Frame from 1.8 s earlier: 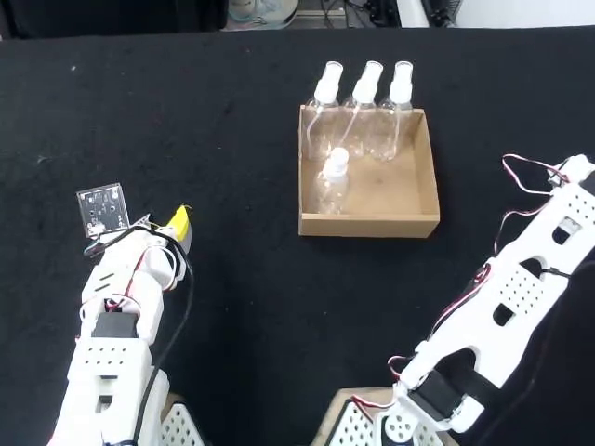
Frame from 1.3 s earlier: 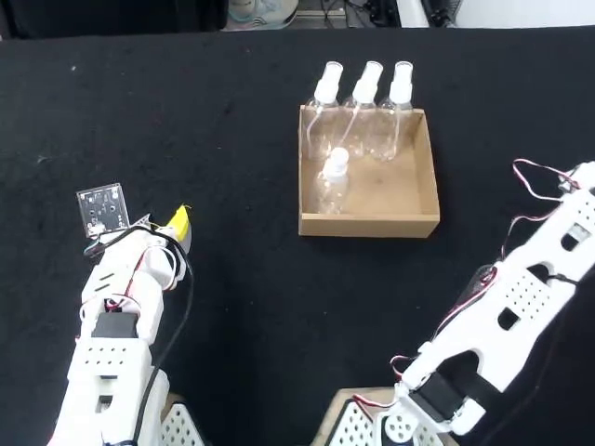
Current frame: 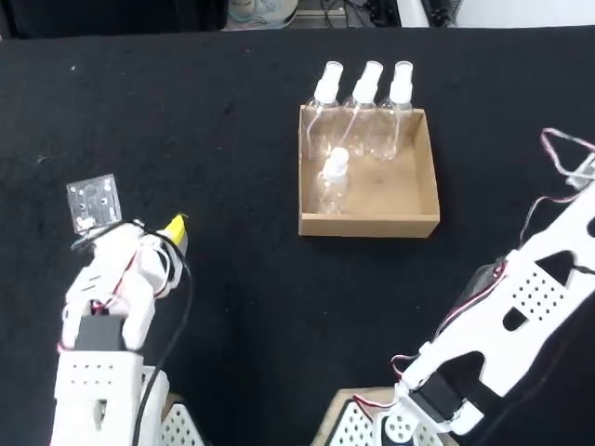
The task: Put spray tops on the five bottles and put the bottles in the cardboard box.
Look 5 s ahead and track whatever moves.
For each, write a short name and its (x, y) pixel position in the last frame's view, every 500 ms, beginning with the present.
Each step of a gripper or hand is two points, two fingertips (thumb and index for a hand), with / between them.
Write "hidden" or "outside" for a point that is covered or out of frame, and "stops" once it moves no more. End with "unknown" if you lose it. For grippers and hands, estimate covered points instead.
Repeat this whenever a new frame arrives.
white spray top with tube: hidden hidden hidden hidden hidden (590, 182) hidden (575, 249) (571, 257) hidden (571, 258)
left gripper: (174, 216)/(181, 216) (131, 234)/(139, 233) (139, 257)/(147, 256) (144, 273)/(152, 272) (149, 288)/(156, 288) (152, 297)/(159, 297) stops
right gripper: outside outside (572, 212)/(590, 224) (526, 229)/(545, 239) (480, 247)/(499, 254) (450, 254)/(470, 259) (436, 255)/(456, 258) (432, 258)/(453, 261) (432, 249)/(452, 252) (513, 231)/(533, 240) (559, 233)/(577, 246)
human hand: outside outside outside outside outside outside (558, 193)/(558, 169) (550, 269)/(537, 260) outside outside outside

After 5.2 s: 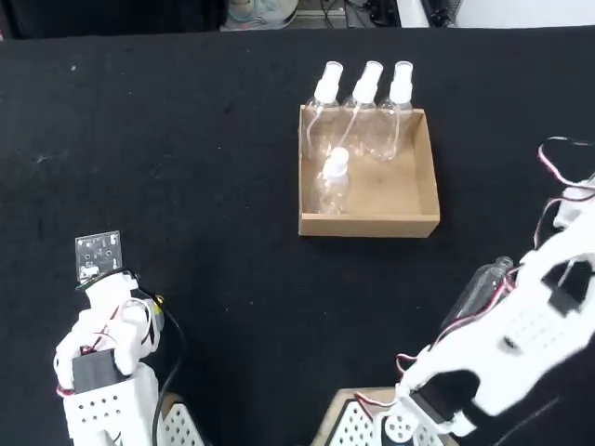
clear plastic bottle: (477, 297) (477, 297) (477, 297) (477, 297) (477, 297) (471, 294) hidden hidden hidden (531, 206) (524, 216)
right gripper: (572, 236)/(589, 251) (560, 240)/(577, 255) (526, 250)/(546, 265) (498, 260)/(520, 274) (482, 269)/(507, 286) (474, 272)/(499, 292) (495, 244)/(522, 263) (522, 209)/(552, 227) (527, 190)/(559, 212) (523, 183)/(558, 207) (516, 191)/(553, 217)

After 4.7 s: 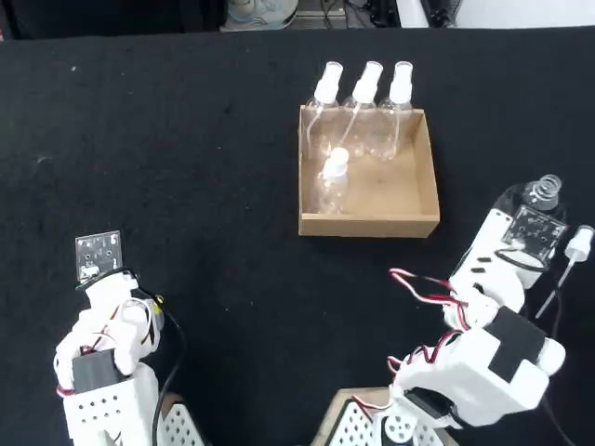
clear plastic bottle: (524, 210) (523, 220) (522, 230) (522, 233) hidden (522, 233) stops
white spray top with tube: (571, 258) (571, 258) (571, 258) (571, 258) hidden hidden hidden (571, 258) (571, 258) hidden (590, 272)
right gripper: (516, 186)/(552, 211) (515, 195)/(553, 222) (512, 203)/(565, 233) (516, 202)/(584, 236) (543, 182)/(593, 229) outside outside (571, 238)/(592, 257) (574, 242)/(591, 257) (580, 245)/(593, 257) outside

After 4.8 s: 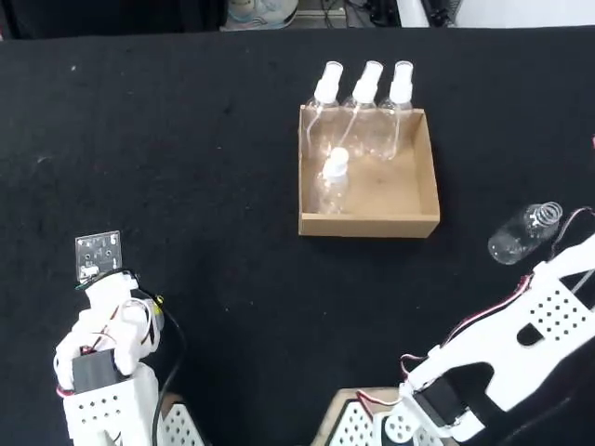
white spray top with tube: (590, 272) hidden hidden hidden hidden hidden hidden (590, 170) (581, 178) (577, 183) (575, 187)
right gripper: outside outside outside outside outside outside outside (593, 134)/(593, 153) (583, 151)/(593, 169) (578, 159)/(593, 176) (575, 164)/(593, 182)

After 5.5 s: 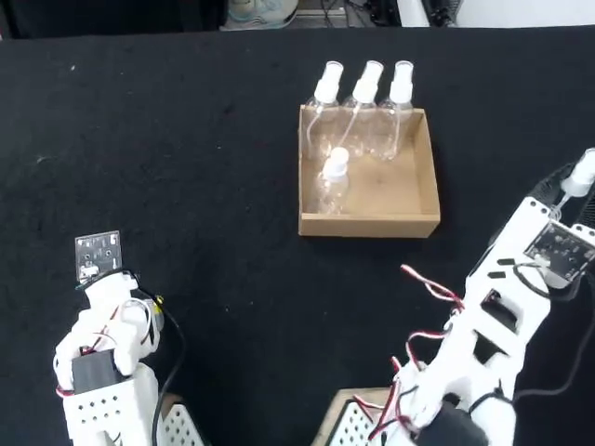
clear plastic bottle: (522, 233) (522, 233) (522, 233) (522, 233) (522, 233) (522, 233) (520, 230) (515, 226) (530, 218) (503, 199) (445, 174)
white spray top with tube: (573, 187) (571, 190) (558, 206) (550, 214) (550, 214) (550, 214) (541, 208) (533, 203) (548, 195) (518, 174) (454, 143)
right gripper: (573, 164)/(593, 182) (569, 166)/(591, 185) (569, 168)/(593, 205) (550, 182)/(592, 229) (528, 200)/(587, 244) (522, 203)/(590, 243) (518, 197)/(560, 227) (512, 195)/(546, 216) (526, 188)/(560, 208) (495, 168)/(532, 184) (431, 140)/(471, 149)

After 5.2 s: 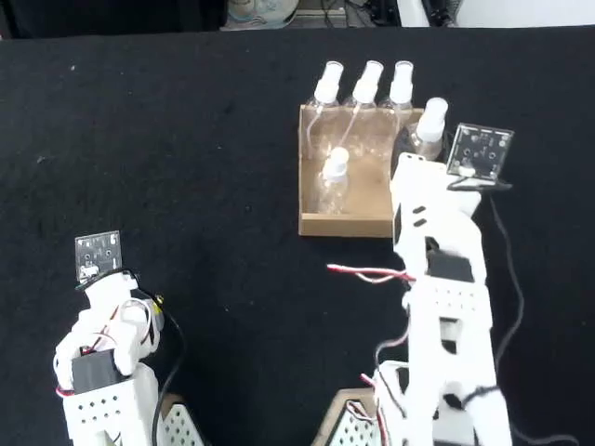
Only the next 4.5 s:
clear plastic bottle: (421, 164) (410, 177) (409, 177) (410, 178) (401, 183) stops
white spray top with tube: (429, 131) (416, 147) (415, 146) (421, 151) (408, 158) (409, 159) stops
right gripper: (405, 128)/(446, 136) (392, 147)/(432, 153) (391, 144)/(431, 151) (398, 146)/(439, 154) (386, 150)/(431, 155) (389, 155)/(434, 160) (396, 180)/(437, 182) (401, 214)/(422, 216) (386, 269)/(397, 269) (390, 299)/(400, 299)

